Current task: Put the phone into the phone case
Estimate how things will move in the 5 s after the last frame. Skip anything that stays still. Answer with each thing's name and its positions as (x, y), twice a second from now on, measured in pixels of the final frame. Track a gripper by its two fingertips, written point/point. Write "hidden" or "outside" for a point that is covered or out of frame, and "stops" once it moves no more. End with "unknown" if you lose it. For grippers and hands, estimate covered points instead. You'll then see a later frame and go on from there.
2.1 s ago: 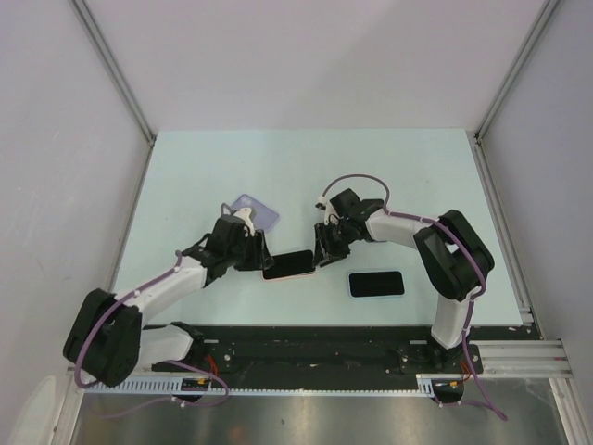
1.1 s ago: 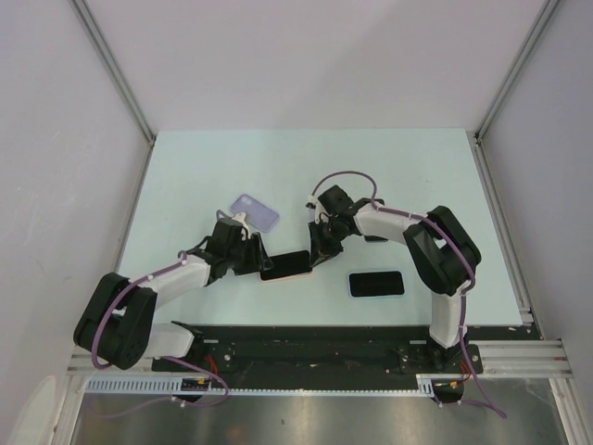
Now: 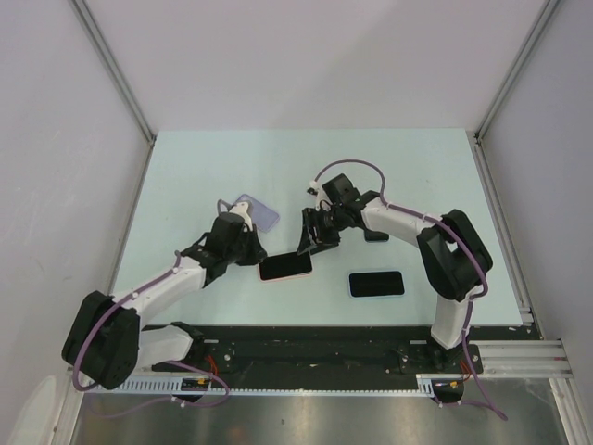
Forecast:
robot's left gripper: (266, 253)/(266, 253) (279, 260)/(279, 260) (287, 263)/(287, 263) (294, 264)/(294, 264) (296, 266)/(296, 266) (297, 265)/(297, 265) (288, 262)/(288, 262) (288, 263)/(288, 263) (295, 258)/(295, 258) (304, 256)/(304, 256) (305, 258)/(305, 258)
robot's right gripper: (299, 253)/(310, 253) (305, 263)/(317, 263) (306, 266)/(312, 266) (307, 267)/(312, 267) (308, 269)/(313, 268) (309, 266)/(314, 264) (311, 257)/(324, 256) (307, 253)/(314, 255) stops

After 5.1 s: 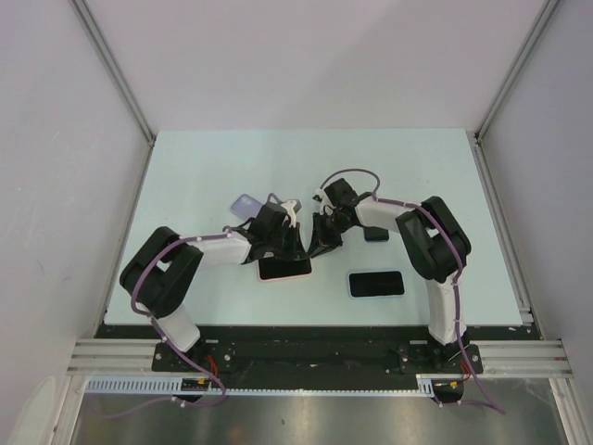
phone in pink case: (284, 266) (284, 266) (284, 266) (284, 266) (284, 266) (291, 265) (311, 261) (355, 257) (376, 259) stops
robot's left gripper: (305, 257)/(305, 257) (302, 256)/(302, 256) (277, 246)/(296, 248) (245, 251)/(262, 245) (245, 264)/(255, 257) (255, 271)/(262, 265) (284, 262)/(291, 257) (331, 254)/(338, 251) (351, 264)/(359, 262) (312, 225)/(322, 222) (273, 213)/(287, 211)
robot's right gripper: (309, 258)/(310, 258) (310, 256)/(310, 256) (310, 254)/(312, 253) (308, 247)/(322, 245) (315, 236)/(332, 236) (317, 234)/(333, 233) (323, 232)/(339, 233) (340, 231)/(358, 234) (347, 230)/(365, 234) stops

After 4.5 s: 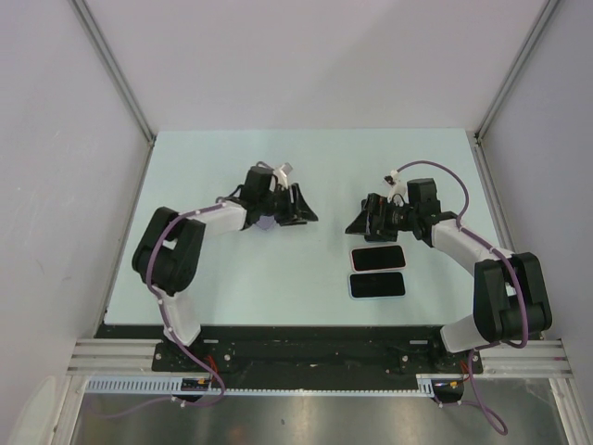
lavender phone case: (255, 213) (255, 213) (255, 213) (260, 216) (283, 234) (290, 239) (290, 239) (289, 242) (286, 249) stops
robot's left gripper: (308, 222)/(318, 219) (270, 211)/(285, 210) (270, 223)/(282, 224) (281, 226)/(281, 226) (313, 244)/(329, 247) (272, 213)/(290, 215) (262, 228)/(273, 229) (267, 231)/(267, 231) (261, 250)/(261, 250) (245, 247)/(273, 242) (259, 238)/(286, 236)
robot's right gripper: (347, 230)/(365, 235) (347, 232)/(364, 237) (346, 233)/(364, 238) (346, 232)/(363, 238) (344, 232)/(360, 238) (344, 233)/(360, 239) (344, 233)/(361, 240) (345, 234)/(362, 240) (345, 235)/(362, 240) (345, 235)/(362, 240) (358, 219)/(378, 227)

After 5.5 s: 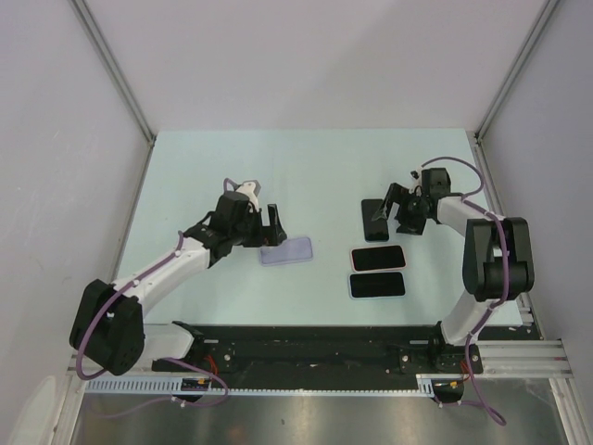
black phone: (375, 220) (357, 225) (339, 231) (337, 232) (337, 232) (336, 231) (335, 230) (334, 227) (331, 220) (328, 213) (309, 190)
robot's left gripper: (258, 236)/(285, 235) (257, 236)/(284, 235) (257, 236)/(284, 235) (270, 219)/(295, 219) (300, 220)/(320, 218) (306, 228)/(322, 224) (311, 227)/(322, 223) (322, 212)/(331, 210) (332, 218)/(335, 218) (332, 215)/(333, 215) (306, 189)/(307, 189)
robot's right gripper: (374, 218)/(396, 229) (357, 206)/(380, 214) (316, 220)/(340, 218) (352, 196)/(375, 202) (366, 225)/(385, 236) (352, 230)/(367, 238) (347, 231)/(358, 237) (347, 231)/(358, 237) (346, 233)/(358, 238) (346, 232)/(360, 238) (344, 211)/(364, 216)

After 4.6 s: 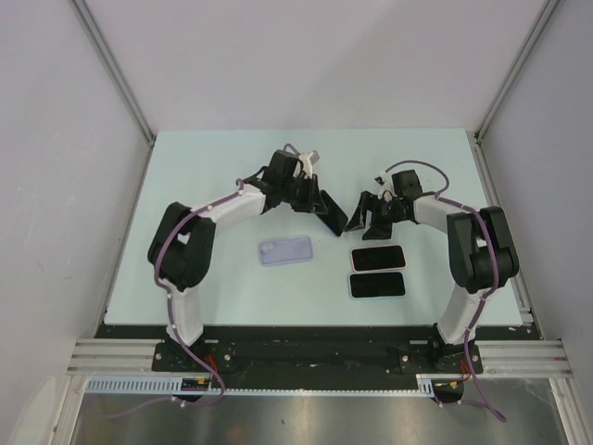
black phone: (327, 211) (302, 183) (281, 177) (283, 184) (294, 190) (306, 195) (319, 208) (319, 218) (308, 223) (299, 232) (290, 243)
robot's left gripper: (325, 210)/(326, 210) (299, 186)/(300, 186) (273, 178)/(273, 178) (273, 186)/(273, 187) (274, 188)/(274, 188) (270, 195)/(279, 194) (252, 231)/(270, 224) (239, 246)/(262, 241) (241, 242)/(265, 238) stops
robot's right gripper: (346, 229)/(362, 237) (341, 208)/(359, 212) (318, 190)/(324, 189) (303, 185)/(301, 187) (302, 188)/(302, 188) (321, 195)/(321, 195) (335, 207)/(335, 207) (333, 216)/(333, 216) (323, 218)/(323, 218) (308, 234)/(308, 234) (303, 239)/(303, 239)

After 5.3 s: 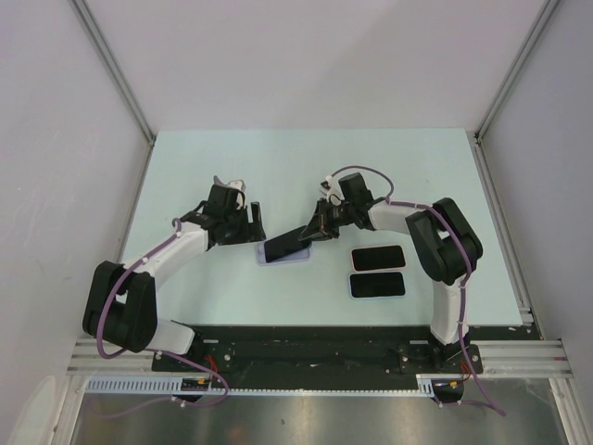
black phone: (287, 244) (284, 244) (281, 244) (278, 244) (276, 245) stops
robot's left gripper: (239, 239)/(264, 236) (245, 248)/(266, 245) (253, 252)/(271, 247) (254, 251)/(271, 246) (256, 244)/(269, 241) (266, 244)/(266, 244) (269, 248)/(269, 248) (272, 244)/(272, 244) stops
robot's right gripper: (300, 240)/(300, 240) (296, 240)/(296, 240) (294, 240)/(294, 240) (290, 241)/(290, 241) (288, 243)/(288, 243) (288, 244)/(289, 245) (286, 246)/(291, 248) (283, 247)/(295, 248) (285, 249)/(301, 246) (291, 248)/(308, 241) (315, 244)/(333, 239)

